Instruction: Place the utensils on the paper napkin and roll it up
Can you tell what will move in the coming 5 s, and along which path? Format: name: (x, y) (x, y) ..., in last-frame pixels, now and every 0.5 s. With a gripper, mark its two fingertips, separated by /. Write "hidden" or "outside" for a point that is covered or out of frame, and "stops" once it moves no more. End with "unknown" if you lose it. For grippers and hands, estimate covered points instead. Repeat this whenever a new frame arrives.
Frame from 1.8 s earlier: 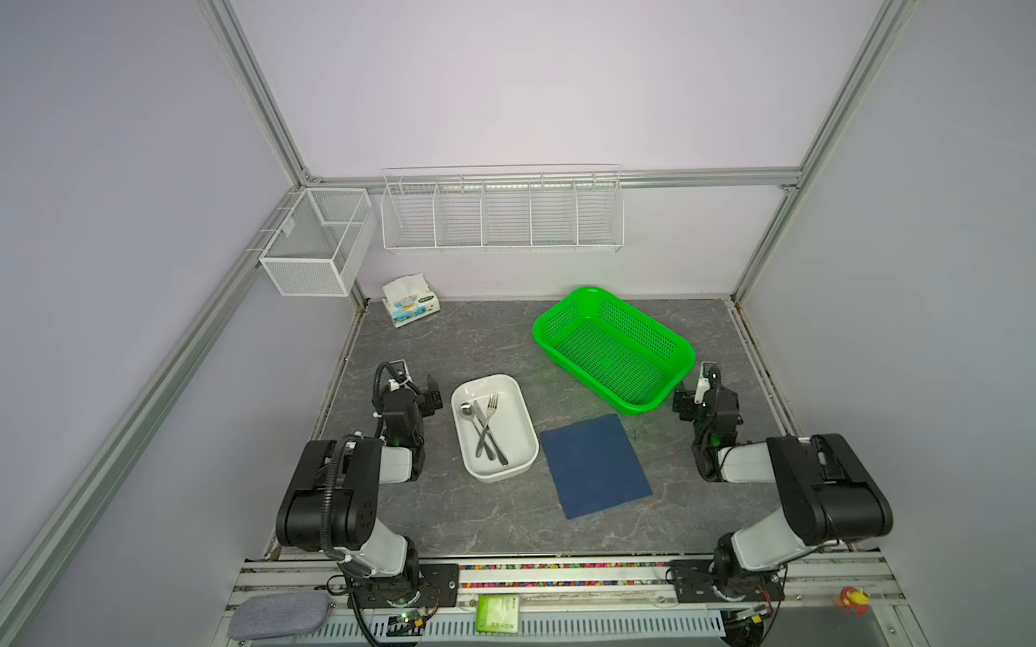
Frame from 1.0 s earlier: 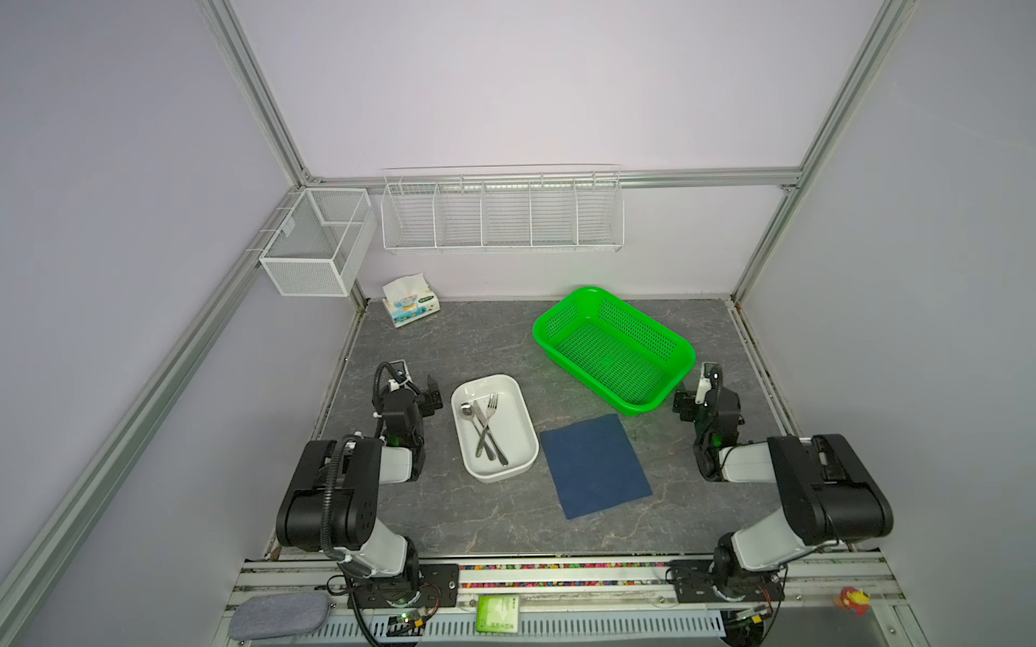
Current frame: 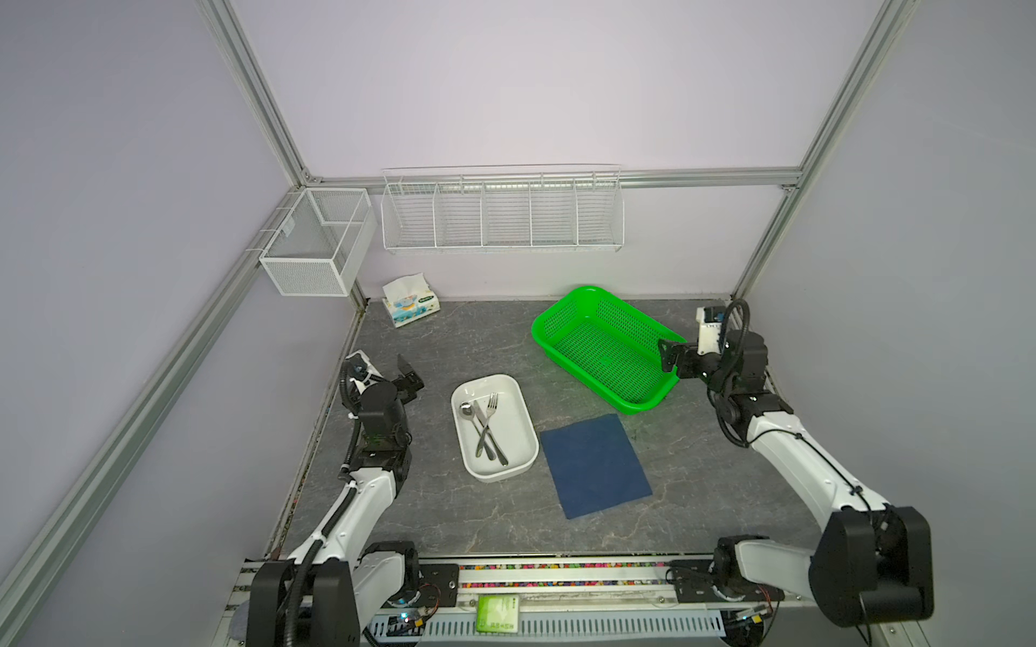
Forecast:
green plastic basket: (612, 348) (616, 345) (638, 342) (670, 347) stops
white tray: (494, 427) (494, 427) (494, 427) (494, 427) (494, 427) (494, 427) (495, 424) (491, 418) (487, 411) (482, 404) (481, 403)
metal fork: (486, 425) (486, 425) (486, 425) (486, 425) (486, 425) (486, 425) (488, 422) (486, 415) (483, 408) (480, 401) (479, 400)
metal knife: (490, 432) (490, 432) (490, 432) (490, 432) (490, 432) (490, 432) (492, 431) (489, 424) (484, 417) (480, 409) (479, 408)
metal spoon: (477, 427) (477, 427) (477, 427) (477, 427) (477, 427) (477, 427) (480, 426) (478, 418) (474, 410) (470, 401) (469, 400)
left gripper: (377, 359)/(400, 356) (413, 382)/(431, 396) (434, 400)/(450, 425) (439, 405)/(457, 428) (460, 420)/(468, 438) (471, 410)/(478, 426) (477, 398)/(482, 412) (471, 395)/(476, 408) (464, 393)/(468, 407) (456, 392)/(460, 406) (454, 395)/(457, 414)
right gripper: (659, 341)/(664, 370) (614, 361)/(620, 383) (600, 366)/(605, 384) (621, 362)/(623, 382) (600, 378)/(611, 399) (554, 411)/(567, 427) (518, 407)/(517, 423) (528, 418)/(527, 434) (548, 434)/(551, 451) (569, 451)/(576, 467) (569, 460)/(579, 473)

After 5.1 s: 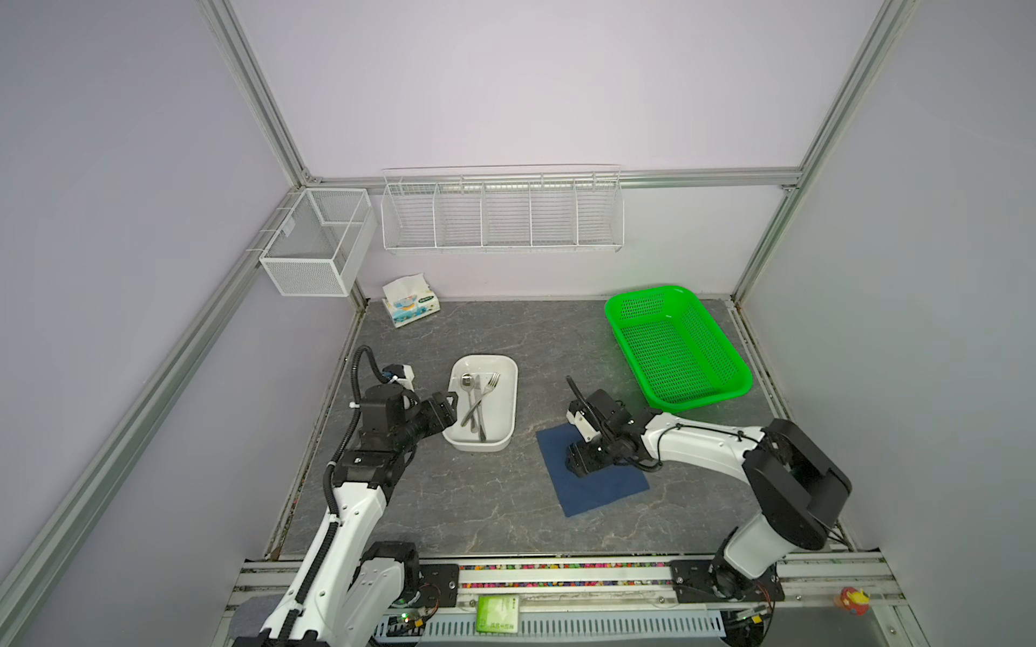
blue paper napkin: (592, 463) (578, 450) stops
metal fork: (479, 400) (479, 400) (479, 400) (479, 400) (479, 400) (477, 402) (475, 401) (474, 396) (471, 391) (513, 391) (548, 410)
left gripper: (453, 396)/(456, 416) (453, 398)/(456, 417) (472, 382)/(474, 400) (464, 393)/(482, 397) (466, 396)/(482, 398) (471, 400)/(481, 401) (473, 402)/(480, 402) (471, 400)/(477, 400) (468, 391)/(474, 391) (510, 393)/(518, 393) (545, 413)/(553, 414)
right gripper: (568, 461)/(578, 474) (559, 453)/(571, 466) (556, 417)/(570, 437) (561, 396)/(574, 418) (563, 383)/(575, 406) (563, 383)/(575, 405) (563, 383)/(575, 404) (563, 383)/(575, 404) (568, 383)/(578, 406) (602, 378)/(607, 403) (637, 394)/(643, 414)

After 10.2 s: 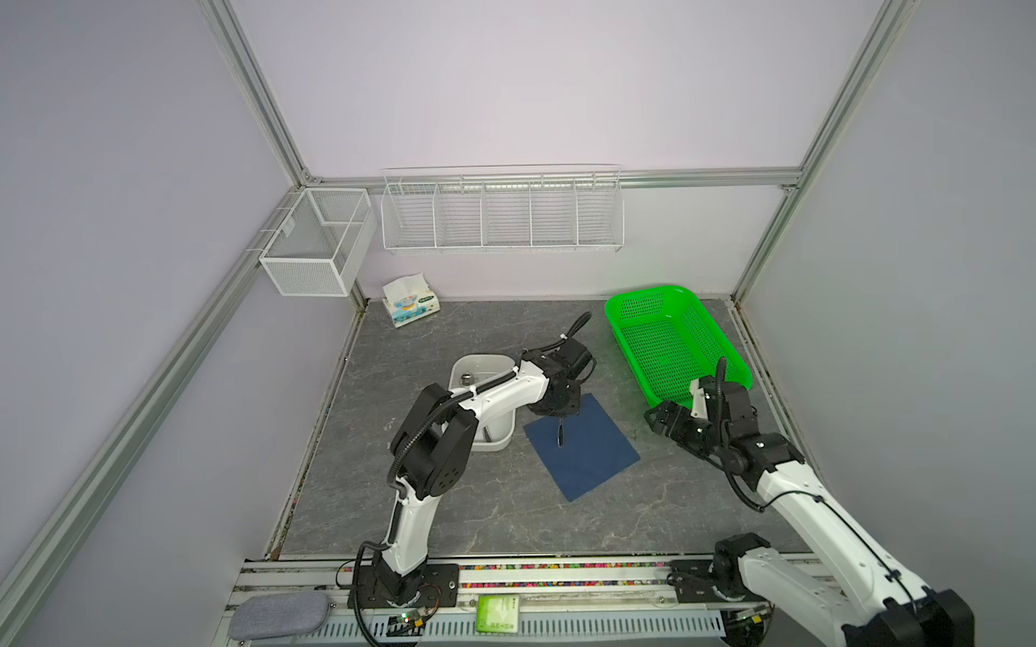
metal fork: (560, 417) (583, 412) (603, 396) (609, 387) (606, 387) (608, 392) (613, 394) (615, 398) (609, 406) (600, 420) (591, 433)
left gripper: (555, 416)/(563, 416) (579, 405)/(584, 409) (601, 385)/(602, 393) (607, 378)/(607, 386) (603, 375)/(604, 383) (603, 377)/(604, 385) (606, 380)/(608, 388) (609, 383)/(610, 391) (605, 385)/(605, 393) (597, 400)/(601, 403) (589, 414)/(596, 412)
right gripper: (644, 412)/(654, 430) (622, 404)/(635, 423) (607, 397)/(618, 414) (603, 392)/(613, 410) (604, 394)/(613, 408) (609, 401)/(617, 413) (613, 407)/(623, 423) (617, 409)/(625, 433) (610, 411)/(622, 438) (620, 406)/(632, 432) (630, 401)/(643, 425)

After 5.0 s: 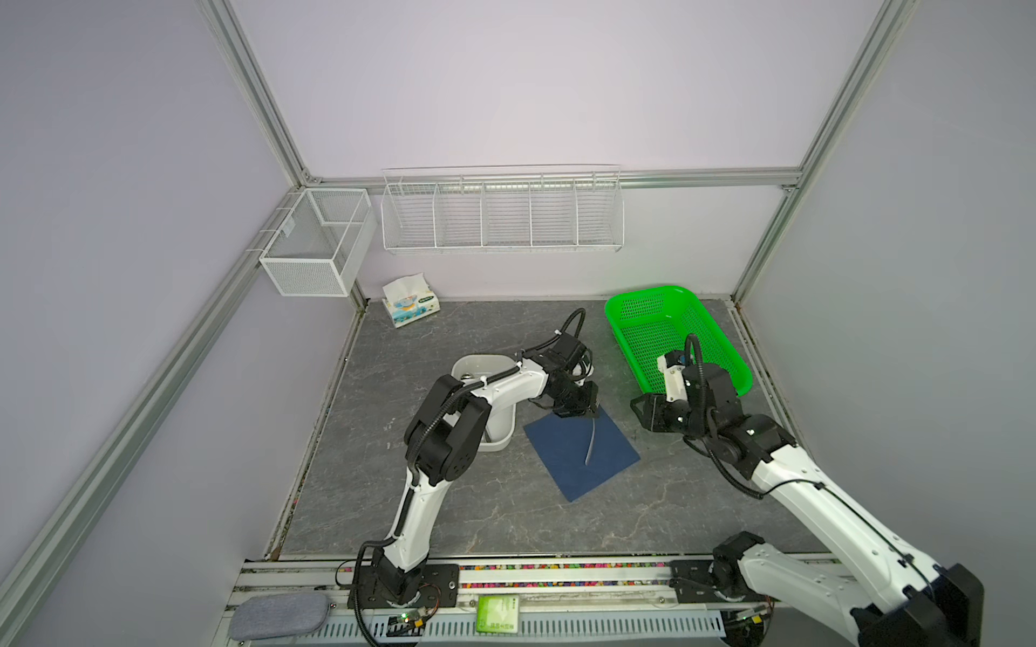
left gripper: (589, 414)/(596, 412) (589, 416)/(596, 414) (588, 412)/(596, 410) (585, 409)/(594, 408) (581, 407)/(591, 406) (570, 406)/(582, 404) (533, 405)/(548, 402) (495, 403)/(514, 401) (472, 405)/(493, 402) (472, 410)/(491, 408) (471, 416)/(489, 414)
right gripper: (630, 401)/(643, 425) (629, 403)/(642, 429) (628, 406)/(641, 430) (628, 407)/(641, 431) (627, 408)/(640, 431) (624, 409)/(637, 432) (610, 408)/(624, 431) (596, 407)/(611, 431) (587, 406)/(603, 431) stops

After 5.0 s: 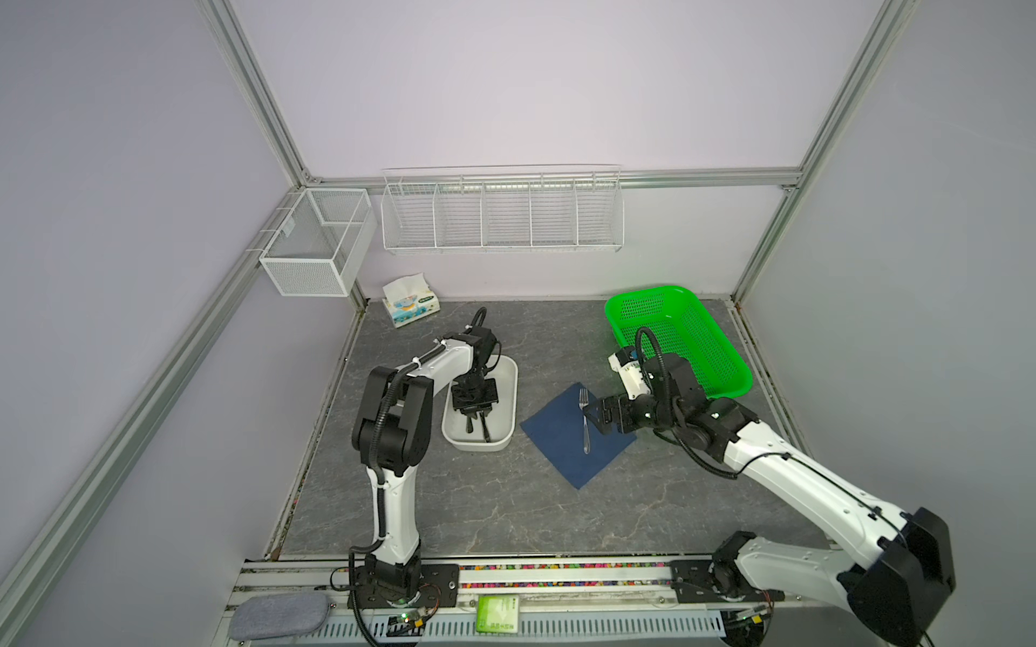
metal knife: (481, 409) (481, 409) (481, 409) (480, 409) (479, 409) (480, 403) (481, 399) (486, 394) (492, 390) (506, 386) (518, 385)
left gripper: (471, 416)/(489, 414) (474, 416)/(490, 414) (477, 416)/(488, 414) (478, 415)/(486, 414) (476, 414)/(484, 413) (476, 407)/(484, 406) (477, 402)/(485, 401) (483, 398)/(491, 396) (489, 393)/(497, 391) (503, 390)/(511, 389) (515, 388)/(521, 387)

